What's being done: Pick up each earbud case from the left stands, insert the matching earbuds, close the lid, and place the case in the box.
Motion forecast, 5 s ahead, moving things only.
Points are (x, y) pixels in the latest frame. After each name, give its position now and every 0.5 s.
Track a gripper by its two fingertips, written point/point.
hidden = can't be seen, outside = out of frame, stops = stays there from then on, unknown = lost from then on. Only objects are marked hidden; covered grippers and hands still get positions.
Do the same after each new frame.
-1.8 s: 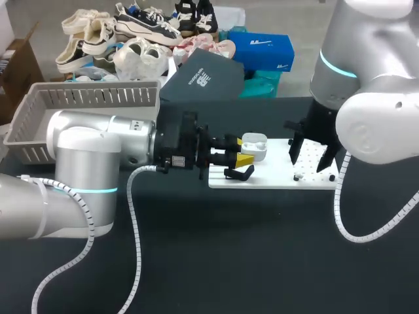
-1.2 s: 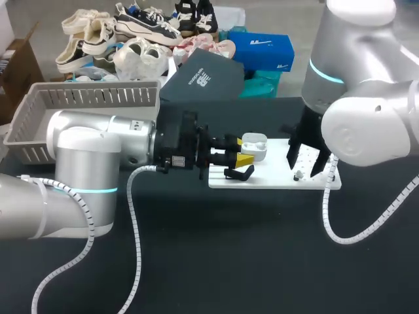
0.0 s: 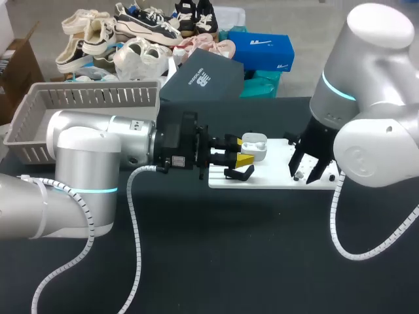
white earbud: (299, 175) (299, 174) (299, 173) (288, 161) (276, 147) (263, 132) (252, 134) stops
robot's right gripper: (296, 176)/(308, 182) (295, 176)/(306, 181) (297, 176)/(303, 179) (305, 158)/(311, 161) (301, 130)/(308, 133) (266, 132)/(274, 133) (250, 136)/(257, 137) (248, 137)/(255, 137) stops

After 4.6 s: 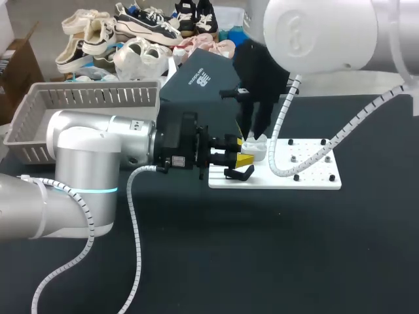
white earbud: (251, 137) (251, 137) (251, 138) (251, 139) (251, 137) (251, 138) (250, 140) (249, 142) stops
robot's right gripper: (248, 138)/(254, 137) (248, 138)/(255, 138) (248, 140)/(255, 139) (248, 140)/(255, 139) (248, 138)/(254, 138) (248, 140)/(255, 139) (247, 142)/(254, 141) (247, 144)/(254, 143) (239, 144)/(256, 142) (241, 128)/(280, 130) (256, 121)/(297, 132)

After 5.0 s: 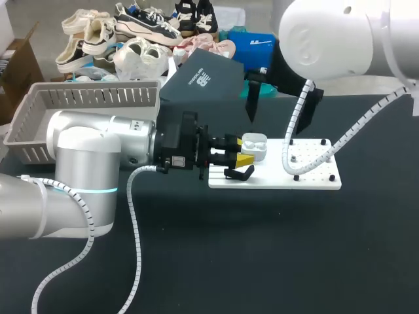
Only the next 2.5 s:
white earbud case: (254, 147) (254, 147) (248, 143) (243, 140) (226, 135) (167, 128)
robot's left gripper: (253, 150)/(253, 159) (253, 150)/(253, 159) (253, 150)/(253, 159) (253, 150)/(253, 159) (228, 134)/(229, 142) (168, 130)/(170, 137)
robot's right gripper: (256, 121)/(297, 132) (260, 131)/(302, 140) (258, 136)/(301, 143) (257, 129)/(300, 137) (265, 122)/(308, 132) (267, 123)/(310, 134)

